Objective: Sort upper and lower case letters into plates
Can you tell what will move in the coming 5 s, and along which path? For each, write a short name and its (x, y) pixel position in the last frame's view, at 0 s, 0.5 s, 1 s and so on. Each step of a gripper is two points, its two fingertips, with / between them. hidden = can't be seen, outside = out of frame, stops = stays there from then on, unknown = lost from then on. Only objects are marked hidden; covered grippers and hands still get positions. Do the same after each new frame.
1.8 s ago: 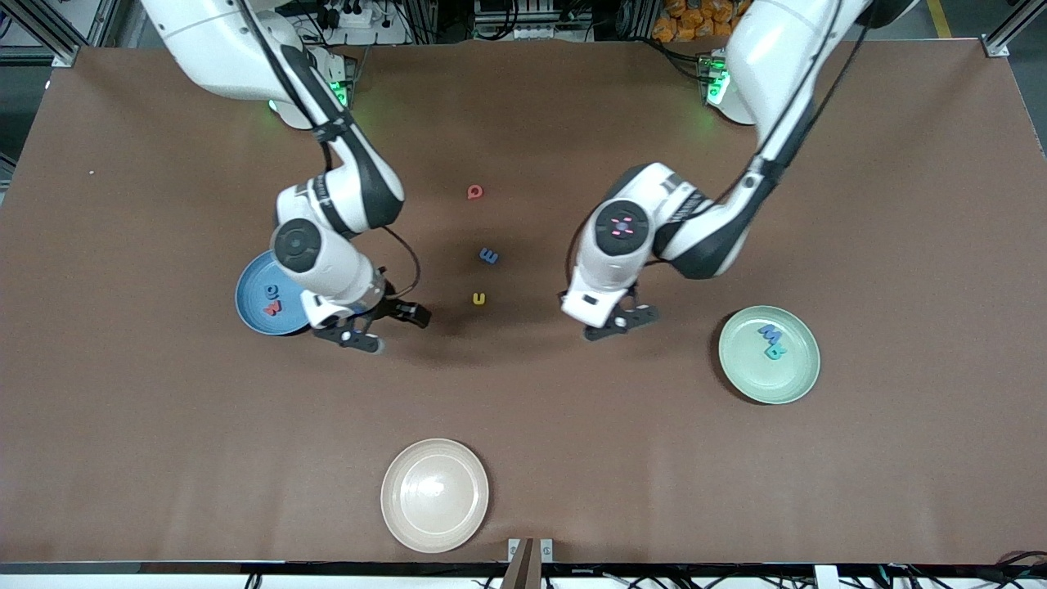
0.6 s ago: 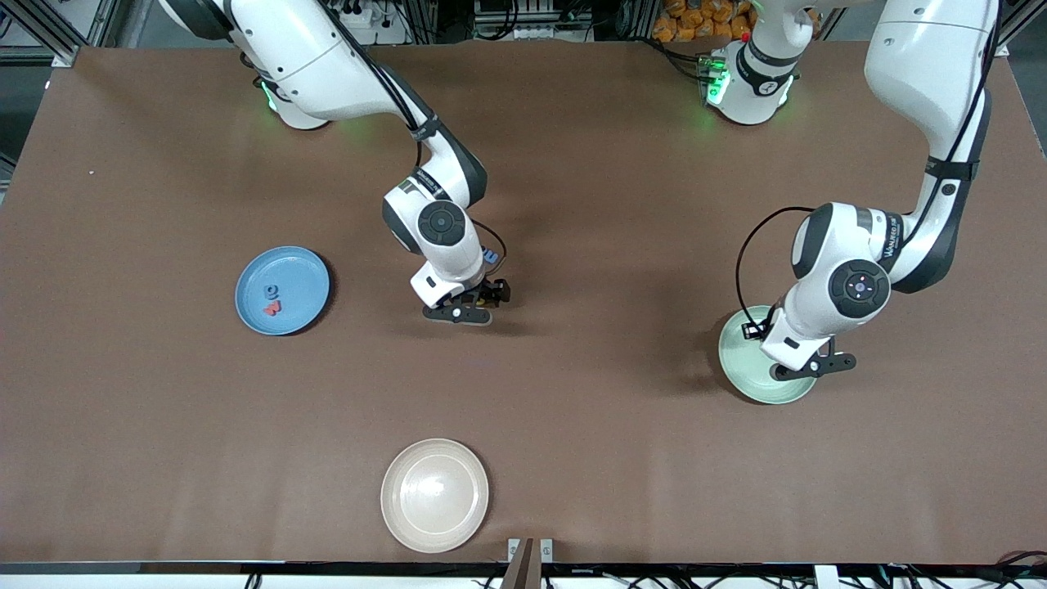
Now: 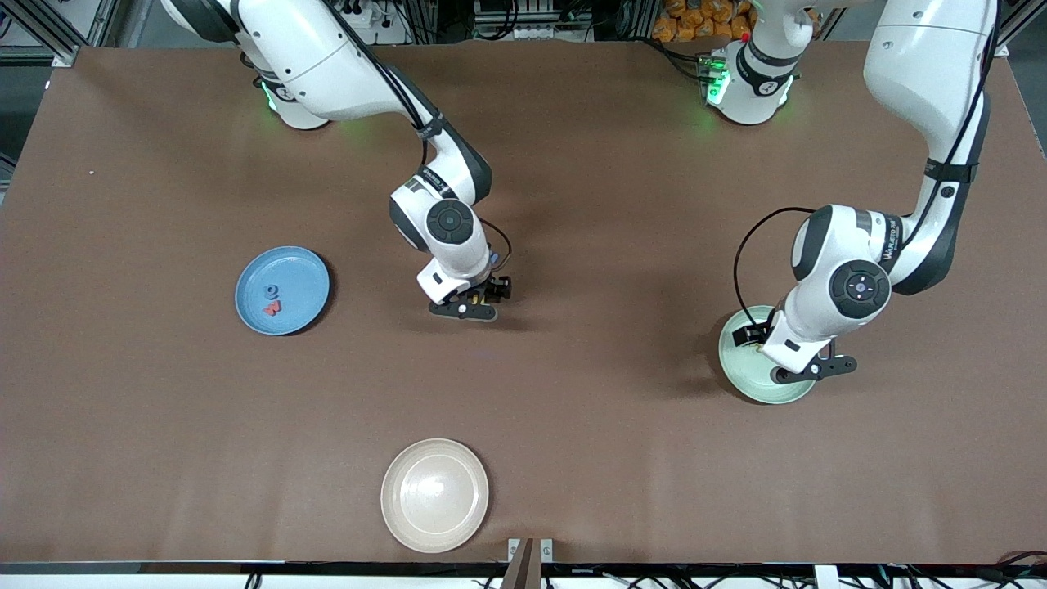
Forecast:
robot's left gripper: (746, 342)/(790, 333) (702, 337)/(748, 326) (667, 326)/(713, 314) (645, 316)/(691, 305) (607, 295)/(654, 288) (569, 271)/(615, 264) (505, 226)/(549, 224) (468, 188)/(509, 195) (457, 192)/(495, 198) (453, 193)/(490, 197) (459, 197)/(482, 200)
robot's right gripper: (462, 295)/(496, 299) (465, 296)/(494, 299) (469, 298)/(492, 300) (473, 299)/(484, 300) (469, 303)/(480, 305) (379, 307)/(392, 310) (271, 306)/(284, 308) (268, 297)/(280, 298) (258, 293)/(288, 296) (268, 295)/(309, 300) (287, 295)/(329, 302)

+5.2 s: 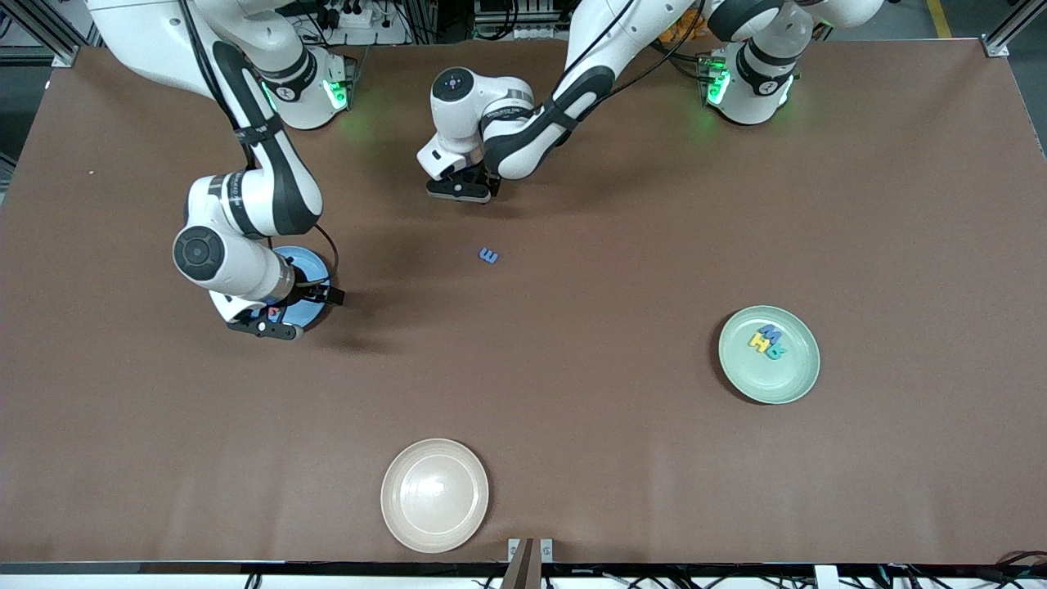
robot's left gripper: (458, 197)/(482, 199) (459, 195)/(482, 197) (464, 193)/(479, 195) (482, 216)/(497, 216) (567, 300)/(585, 296) (694, 355)/(713, 352) (763, 366)/(782, 362) (756, 378)/(794, 371) (774, 382)/(830, 376) (770, 365)/(828, 358) (763, 357)/(821, 350)
robot's right gripper: (296, 293)/(336, 300) (309, 291)/(348, 301) (321, 289)/(360, 299) (326, 289)/(365, 299) (389, 274)/(427, 286) (451, 261)/(487, 278) (469, 257)/(502, 277) (474, 253)/(506, 272) (472, 250)/(504, 270) (470, 248)/(498, 265) (474, 249)/(498, 263)

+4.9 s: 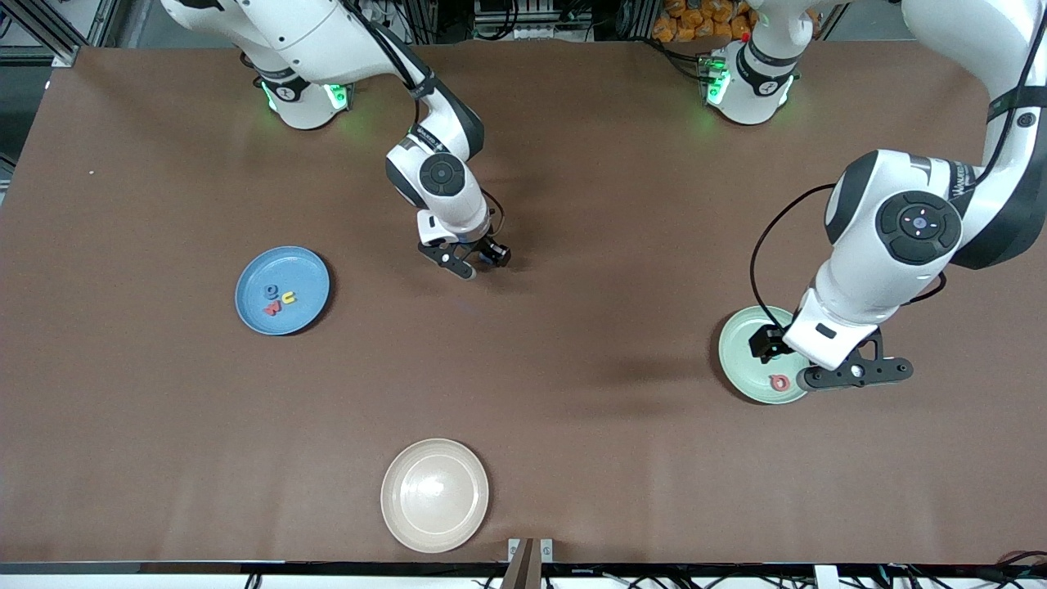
robot's left gripper: (765, 359)/(823, 353) (763, 353)/(821, 347) (766, 349)/(825, 342) (776, 344)/(836, 335) (773, 342)/(832, 333) (776, 343)/(835, 334) (780, 338)/(840, 328) (805, 315)/(868, 309) (858, 272)/(926, 269) (867, 241)/(937, 238) (864, 233)/(934, 231)
robot's right gripper: (473, 249)/(498, 263) (475, 249)/(497, 262) (477, 251)/(495, 261) (479, 252)/(493, 260) (478, 252)/(492, 260) (447, 261)/(463, 269) (335, 273)/(353, 279) (273, 294)/(290, 297) (261, 293)/(289, 298) (197, 279)/(244, 284) (126, 252)/(184, 256)

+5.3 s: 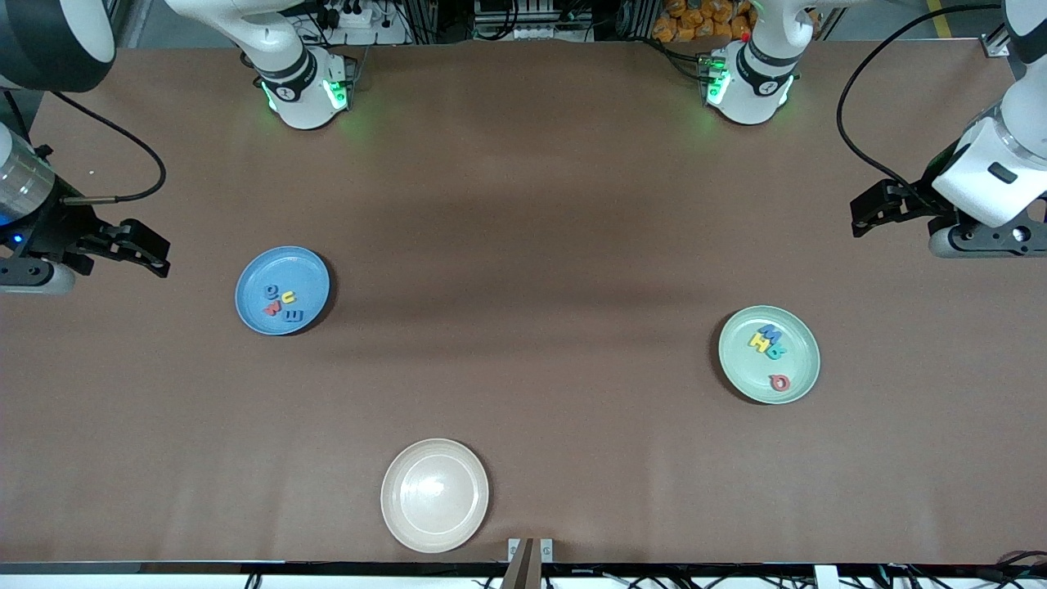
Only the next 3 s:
robot's left gripper: (857, 233)/(927, 232) (863, 227)/(934, 226) (868, 222)/(939, 220) (871, 222)/(942, 220) (868, 221)/(939, 219) (865, 216)/(936, 214) (866, 213)/(937, 211)
robot's right gripper: (95, 270)/(164, 272) (81, 275)/(151, 278) (73, 269)/(144, 272) (78, 265)/(147, 268) (76, 263)/(144, 267) (69, 262)/(137, 267) (56, 259)/(124, 265)

